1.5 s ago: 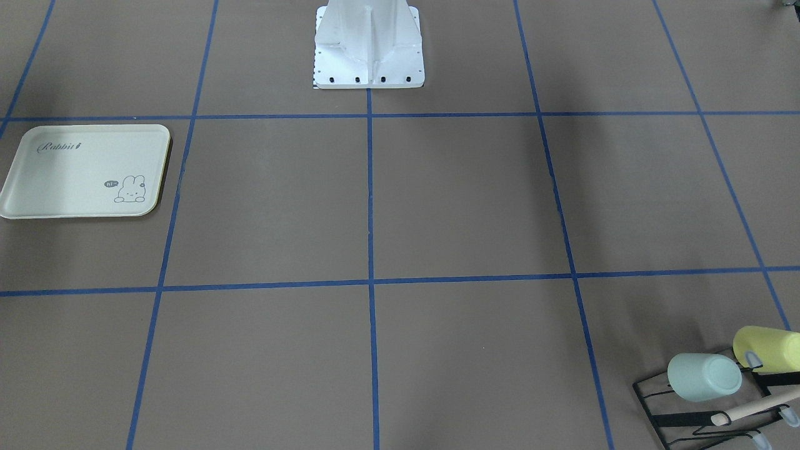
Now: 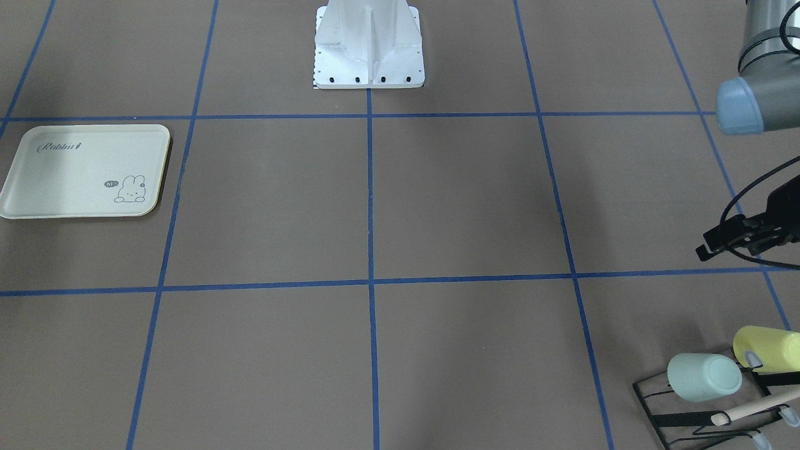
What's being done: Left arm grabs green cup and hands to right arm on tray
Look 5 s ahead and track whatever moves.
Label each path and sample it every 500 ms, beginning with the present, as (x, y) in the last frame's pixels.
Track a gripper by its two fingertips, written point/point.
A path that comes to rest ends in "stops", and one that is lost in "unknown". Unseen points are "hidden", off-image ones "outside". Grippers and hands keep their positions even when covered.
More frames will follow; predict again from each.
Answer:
robot's left gripper: (747, 250)/(700, 254) (713, 277)/(666, 282) (718, 316)/(667, 321) (720, 338)/(670, 344) (731, 359)/(681, 369) (739, 365)/(687, 378) (739, 368)/(687, 380) (737, 371)/(687, 383) (734, 372)/(688, 383) (729, 374)/(692, 384) (729, 370)/(694, 380)

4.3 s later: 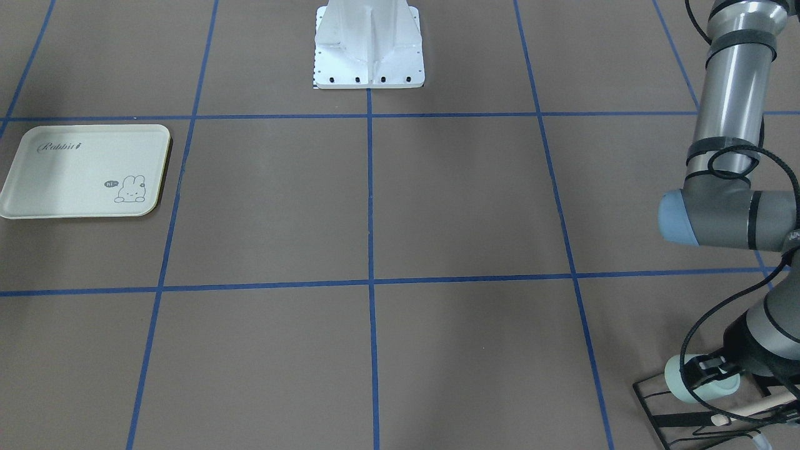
pale green cup: (701, 378) (700, 379) (701, 364) (702, 347) (705, 331) (720, 322) (717, 300) (645, 247) (547, 187) (460, 131) (428, 100)
black wire cup rack: (725, 410) (725, 410) (720, 402) (715, 394) (710, 386) stops
robot's left gripper: (732, 372)/(690, 383) (728, 374)/(693, 384) (730, 362)/(695, 371) (726, 345)/(691, 354) (736, 324)/(701, 333) (759, 315)/(724, 326) (754, 294)/(718, 304) (672, 238)/(638, 244) (559, 175)/(529, 179) (482, 125)/(454, 127) (454, 98)/(429, 96)
robot's right gripper: outside outside outside outside outside outside outside (24, 203)/outside (91, 207)/(50, 214) (151, 190)/(116, 200) (177, 157)/(151, 175)

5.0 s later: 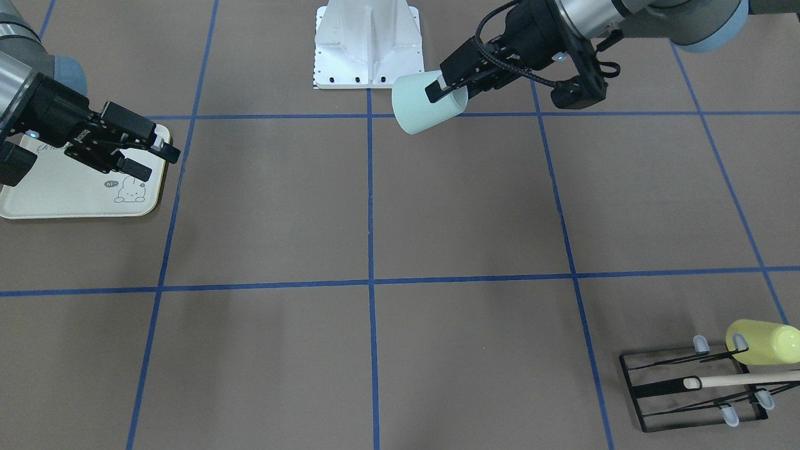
pale green cup: (429, 101) (419, 80) (408, 59) (394, 44) (378, 30) (364, 19) (351, 14) (339, 10) (338, 8) stops
robot's left gripper: (455, 99)/(430, 97) (442, 79)/(420, 74) (431, 64)/(418, 55) (416, 39)/(412, 30) (398, 23)/(394, 17) (385, 18)/(382, 12) (367, 12)/(362, 6) (356, 9)/(350, 3) (357, 10)/(352, 5) (358, 11)/(352, 6) (364, 6)/outside
robot's right gripper: (176, 159)/(150, 177) (213, 122)/(194, 146) (282, 78)/(274, 107) (307, 38)/(311, 72) (319, 21)/(328, 58) (327, 17)/(335, 53) (331, 12)/(338, 46) (335, 13)/(340, 36) (333, 14)/(338, 32) (334, 16)/(337, 28) (335, 19)/(336, 22)

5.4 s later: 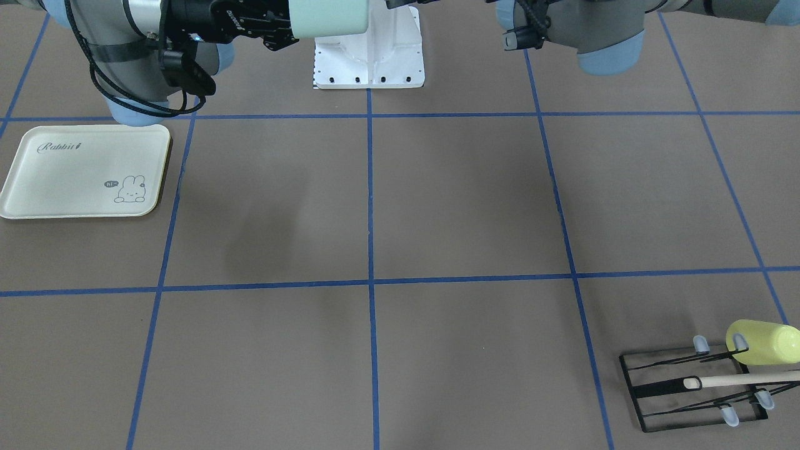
pale green cup: (329, 8) (300, 36) (240, 80) (176, 127) (112, 173) (89, 169) (73, 156) (67, 154) stops
robot's left gripper: (384, 1)/outside (439, 32)/(435, 17) (509, 86)/(496, 76) (599, 141)/(582, 135) (655, 165)/(632, 161) (672, 174)/(645, 172) stops
robot's right gripper: (330, 21)/(330, 23) (301, 50)/(302, 52) (249, 104)/(249, 106) (161, 149)/(161, 150) (100, 182)/(99, 182) (54, 173)/(53, 173) (57, 158)/(56, 158) (55, 155)/(53, 155) (50, 156)/(48, 156) (57, 154)/(45, 154) (36, 144)/(2, 144)

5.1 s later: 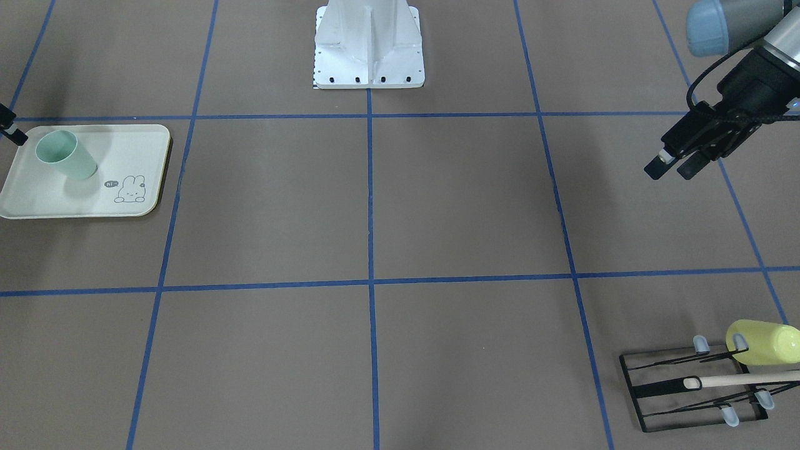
robot's left gripper: (680, 177)/(650, 176) (759, 187)/(713, 185) outside/(762, 162) outside/(790, 136) outside/(792, 129) outside/(796, 129) outside/(798, 129) outside/(797, 128) outside outside outside
robot's right gripper: (24, 142)/outside outside outside outside outside outside outside outside outside stops

